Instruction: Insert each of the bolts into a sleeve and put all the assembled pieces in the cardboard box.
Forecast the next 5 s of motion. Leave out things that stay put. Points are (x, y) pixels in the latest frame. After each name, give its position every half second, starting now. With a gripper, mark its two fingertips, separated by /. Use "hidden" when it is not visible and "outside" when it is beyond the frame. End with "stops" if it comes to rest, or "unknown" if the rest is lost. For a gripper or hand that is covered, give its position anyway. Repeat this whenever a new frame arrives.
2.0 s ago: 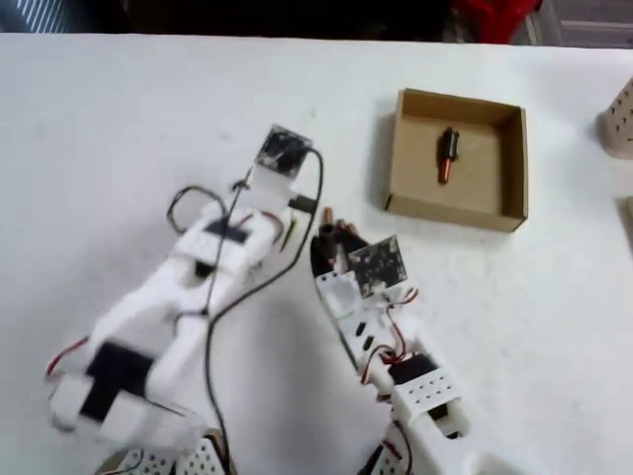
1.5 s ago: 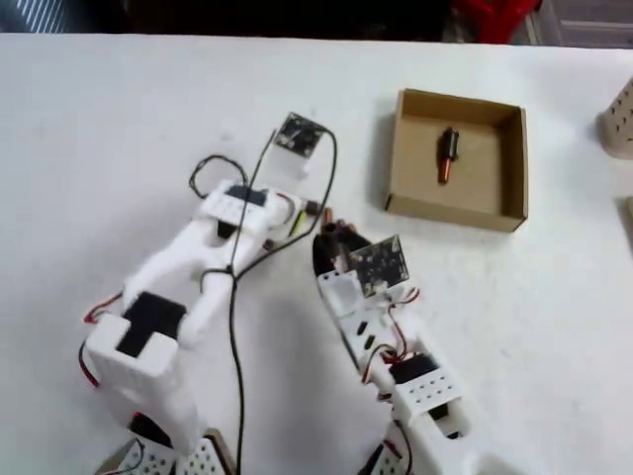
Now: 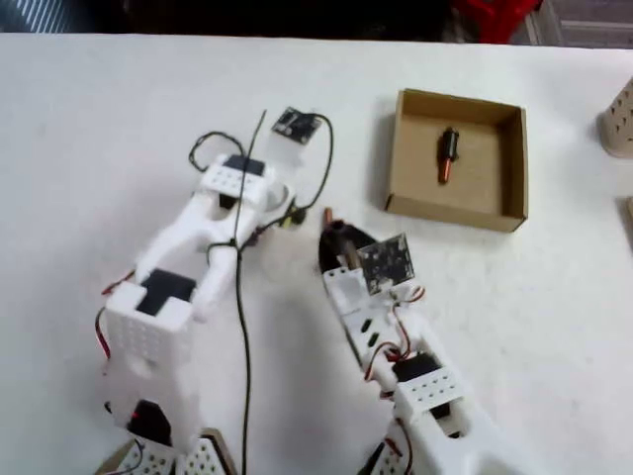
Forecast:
copper bolt: hidden hidden hidden hidden hidden hidden (279, 175) (289, 187) (297, 194) (303, 196) (307, 197)
black sleeve: (338, 236) (338, 236) (338, 236) (338, 236) (304, 244) (301, 245) (299, 245) (302, 243) (304, 240) hidden hidden
left gripper: (272, 216)/(285, 220) (265, 214)/(277, 218) (257, 212)/(269, 216) (259, 208)/(269, 212) (256, 206)/(266, 210) (264, 182)/(275, 182) (274, 175)/(287, 174) (285, 187)/(298, 188) (293, 193)/(306, 195) (297, 194)/(311, 197) (301, 197)/(321, 202)
right gripper: (324, 231)/(344, 224) (324, 231)/(344, 224) (324, 231)/(344, 224) (324, 231)/(344, 224) (291, 242)/(309, 232) (288, 244)/(306, 232) (287, 244)/(305, 233) (291, 240)/(309, 227) (294, 237)/(312, 225) (296, 239)/(315, 227) (298, 240)/(317, 228)

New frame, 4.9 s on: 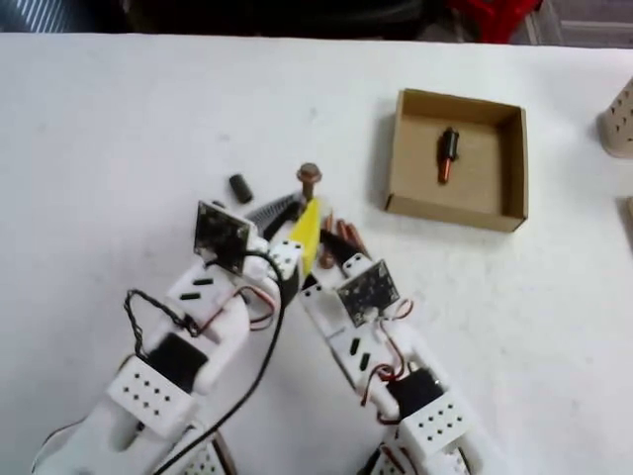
copper bolt: (308, 197) (307, 197) (306, 195) (306, 194) (303, 195) (301, 196) (301, 196) (297, 191) (292, 189) (248, 176) (206, 184)
left gripper: (301, 195)/(315, 198) (302, 204)/(344, 221) (302, 208)/(356, 230) (302, 209)/(356, 230) (297, 207)/(350, 226) (286, 201)/(338, 218) (271, 190)/(326, 202) (287, 180)/(326, 186) (291, 184)/(309, 184) (244, 172)/(262, 168) (203, 181)/(219, 176)
right gripper: (298, 240)/(316, 229) (298, 240)/(317, 228) (300, 238)/(320, 226) (302, 237)/(321, 225) (302, 237)/(322, 225) (303, 237)/(323, 227) (303, 237)/(323, 227) (301, 238)/(321, 227) (302, 237)/(320, 225) (295, 227)/(314, 215) (293, 246)/(314, 235)

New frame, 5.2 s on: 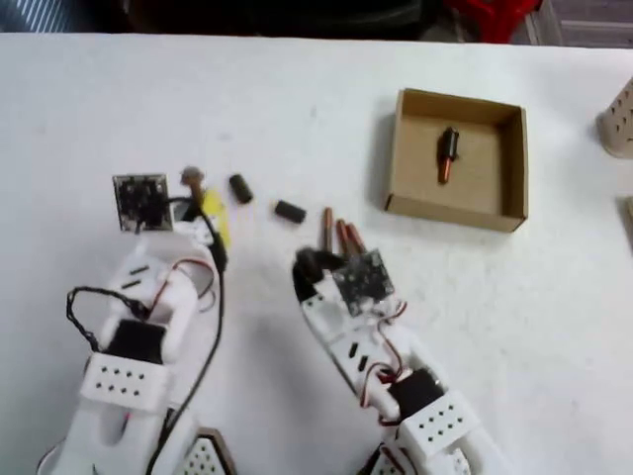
copper bolt: (199, 196) (211, 239) hidden hidden hidden hidden hidden hidden hidden hidden hidden
black sleeve: (310, 265) (325, 296) hidden (387, 316) (389, 315) (388, 315) (390, 315) (383, 309) (348, 281) (313, 252) (287, 230)
left gripper: (196, 194)/(212, 189) (207, 244)/(221, 243) (224, 285)/(236, 287) (228, 280)/(241, 282) (228, 278)/(241, 280) (228, 278)/(241, 280) (228, 278)/(241, 280) (228, 277)/(241, 279) (224, 274)/(237, 276) (221, 271)/(233, 273) (221, 262)/(233, 264)
right gripper: (296, 263)/(316, 252) (313, 298)/(334, 288) (374, 304)/(393, 299) (380, 310)/(400, 305) (382, 311)/(406, 306) (378, 313)/(402, 308) (379, 314)/(400, 309) (373, 308)/(391, 302) (337, 279)/(356, 271) (301, 250)/(320, 240) (274, 227)/(294, 215)

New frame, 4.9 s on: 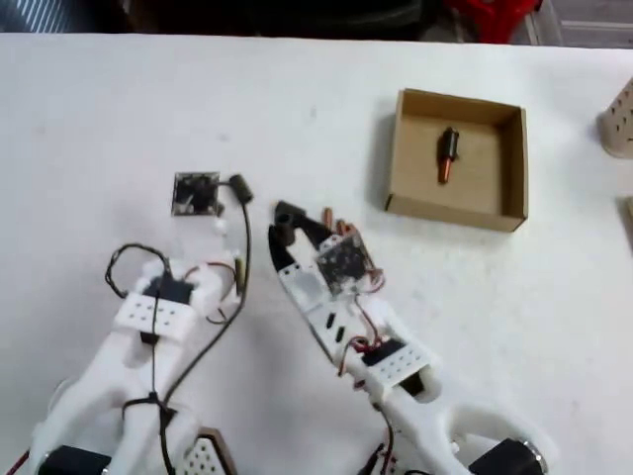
copper bolt: hidden hidden (264, 180) (276, 189) (289, 190) (291, 185) (292, 192) (291, 189) stops
left gripper: (218, 268)/(230, 270) (232, 237)/(245, 238) (255, 175)/(269, 173) (271, 185)/(291, 182) (284, 185)/(304, 182) (284, 180)/(304, 178) (285, 188)/(303, 187) (284, 184)/(303, 181) stops
right gripper: (272, 227)/(292, 215) (281, 229)/(301, 217) (282, 232)/(302, 220) (283, 232)/(303, 220) (284, 232)/(304, 220) (286, 233)/(306, 221) (287, 234)/(306, 223) stops

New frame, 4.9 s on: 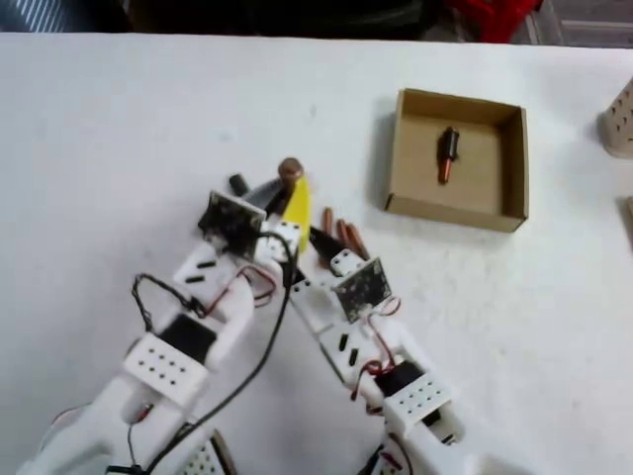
copper bolt: (290, 185) (292, 189) (293, 191) (294, 191) (294, 190) (297, 186) (303, 181) (301, 183) (271, 220) hidden (248, 287)
left gripper: (283, 179)/(303, 177) (285, 185)/(304, 184) (286, 187)/(305, 186) (287, 187)/(307, 185) (287, 186)/(307, 183) (291, 181)/(311, 179) (297, 177)/(315, 177) (296, 179)/(313, 179) (265, 222)/(281, 223) (248, 267)/(262, 270) (243, 281)/(272, 287)
right gripper: (284, 238)/(304, 226) (286, 237)/(306, 224) (289, 235)/(309, 222) (289, 235)/(309, 222) (290, 235)/(310, 222) (291, 235)/(311, 222) (291, 235)/(311, 222) (290, 240)/(310, 227) (307, 256)/(329, 245) (348, 280)/(369, 273) (374, 299)/(394, 294)

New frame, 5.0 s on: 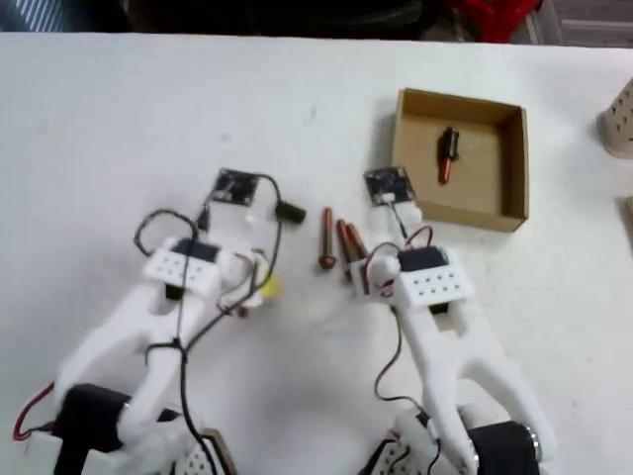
copper bolt: (248, 287) (250, 284) (243, 281) (240, 280) (241, 280) (241, 279) (240, 279) (240, 279) (238, 270) (236, 258) (228, 246)
left gripper: (243, 281)/(272, 287) (239, 269)/(264, 272) (236, 261)/(259, 263) (234, 265)/(258, 269) (236, 266)/(260, 271) (235, 261)/(254, 265) (234, 263)/(256, 266) (234, 265)/(255, 267) (232, 255)/(251, 257) (230, 243)/(246, 245) (222, 232)/(237, 233)
right gripper: (374, 299)/(394, 294) (390, 298)/(410, 295) (395, 298)/(415, 295) (396, 298)/(415, 295) (396, 298)/(415, 295) (396, 298)/(415, 295) (396, 298)/(415, 295) (396, 298)/(415, 295) (376, 303)/(395, 297) (352, 309)/(370, 300) (314, 295)/(332, 283)

